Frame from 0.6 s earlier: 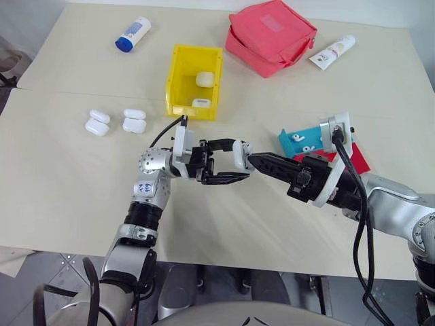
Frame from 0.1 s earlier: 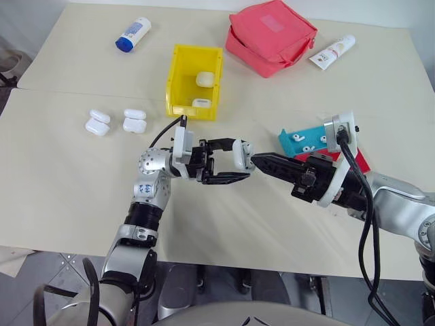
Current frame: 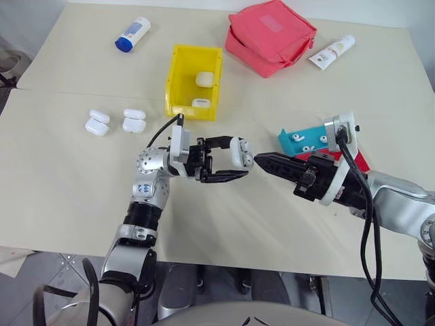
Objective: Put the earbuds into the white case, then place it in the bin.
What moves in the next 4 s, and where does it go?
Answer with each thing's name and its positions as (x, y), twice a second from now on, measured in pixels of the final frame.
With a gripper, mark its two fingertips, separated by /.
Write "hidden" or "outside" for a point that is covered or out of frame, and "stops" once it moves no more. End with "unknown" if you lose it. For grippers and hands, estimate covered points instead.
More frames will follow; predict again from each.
white earbud case: (241, 153) (240, 155) (239, 157) (238, 156) (236, 145) (215, 104) (187, 72) (181, 95) (177, 98)
left gripper: (243, 140)/(249, 173) (242, 141)/(245, 173) (240, 143)/(242, 173) (240, 141)/(240, 171) (237, 131)/(237, 161) (212, 93)/(221, 119) (183, 59)/(201, 79) (172, 68)/(193, 98) (133, 121)/(152, 156)
right gripper: (254, 157)/(254, 159) (244, 154)/(244, 156) (234, 151)/(234, 154) (226, 150)/(226, 152) (251, 143)/(249, 146) (287, 124)/(278, 139) (315, 112)/(296, 142) (311, 115)/(294, 146) (319, 137)/(310, 166)

